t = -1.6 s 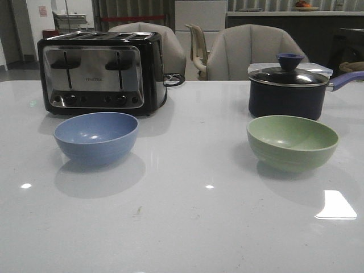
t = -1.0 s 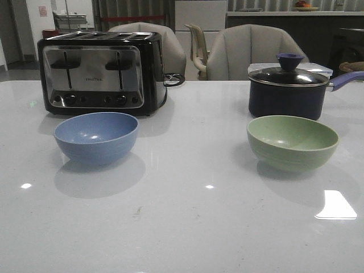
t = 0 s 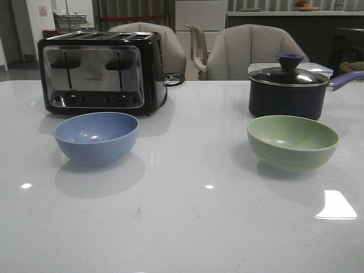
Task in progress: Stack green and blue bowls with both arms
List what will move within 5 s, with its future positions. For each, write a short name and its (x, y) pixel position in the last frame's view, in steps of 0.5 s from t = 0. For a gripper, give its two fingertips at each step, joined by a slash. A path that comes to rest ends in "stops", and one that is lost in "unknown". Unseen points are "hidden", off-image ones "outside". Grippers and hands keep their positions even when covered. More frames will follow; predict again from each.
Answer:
green bowl: (293, 143) (293, 143) (293, 143) (293, 143) (293, 143) (290, 141) (262, 105) (183, 162) (169, 177) stops
robot's right gripper: outside outside outside outside (320, 129)/(355, 133) (318, 146)/(331, 147) (291, 106)/(303, 106) (213, 155)/(224, 154) (192, 157)/(219, 154) (270, 98)/(302, 90) (360, 123)/outside

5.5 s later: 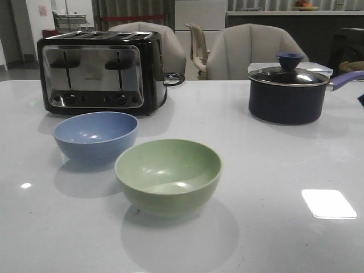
blue bowl: (96, 138) (96, 138) (96, 138) (97, 126) (93, 65) (155, 117) (168, 159) stops
robot's left gripper: outside (22, 108)/(60, 114) (56, 141)/(84, 146) (68, 134)/(76, 135) (60, 59)/(68, 60) (138, 113)/(145, 116) (137, 136)/(161, 145) (88, 24)/(121, 27) outside outside outside
robot's right gripper: (363, 118)/outside (363, 118)/outside (363, 118)/outside (363, 118)/outside (363, 118)/outside (363, 118)/outside (363, 118)/outside (363, 118)/outside (363, 118)/outside (361, 117)/outside outside

